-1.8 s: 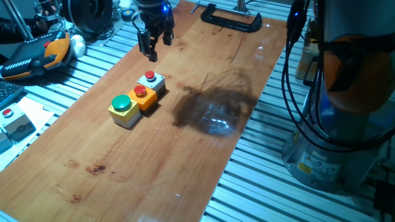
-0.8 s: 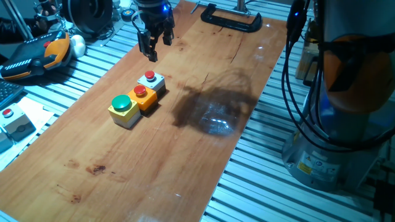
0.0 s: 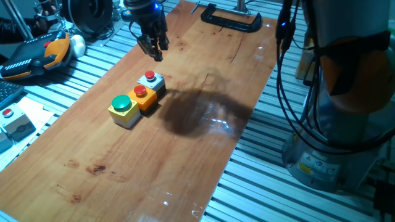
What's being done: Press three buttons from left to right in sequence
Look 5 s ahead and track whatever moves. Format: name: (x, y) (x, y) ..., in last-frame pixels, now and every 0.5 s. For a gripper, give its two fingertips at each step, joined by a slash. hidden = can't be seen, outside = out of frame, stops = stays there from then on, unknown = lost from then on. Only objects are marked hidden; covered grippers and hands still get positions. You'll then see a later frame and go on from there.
gripper: (159, 59)/(165, 49) (162, 55)/(163, 54) (162, 55)/(162, 55) (162, 55)/(162, 55) (162, 55)/(162, 55) (162, 55)/(162, 55) (155, 59)/(155, 59) (152, 64)/(152, 64) (151, 68)/(151, 68) (150, 71)/(150, 71) (149, 74)/(149, 74)

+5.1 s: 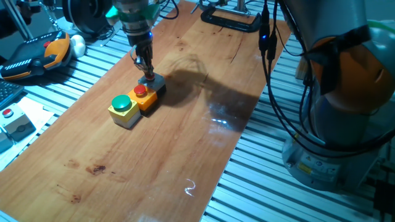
gripper: (149, 75)/(149, 75) (148, 70)/(148, 70) (139, 67)/(139, 67) (138, 76)/(138, 76) (139, 82)/(139, 82) (140, 87)/(140, 87) (140, 90)/(140, 90) (139, 87)/(139, 87) (132, 83)/(132, 83) stops

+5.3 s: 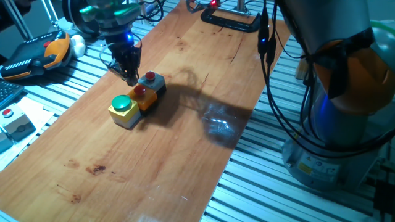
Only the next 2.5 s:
gripper: (132, 83)/(132, 83) (120, 91)/(120, 91) (119, 97)/(119, 97) (120, 102)/(120, 102) (120, 101)/(120, 101) (131, 85)/(131, 85)

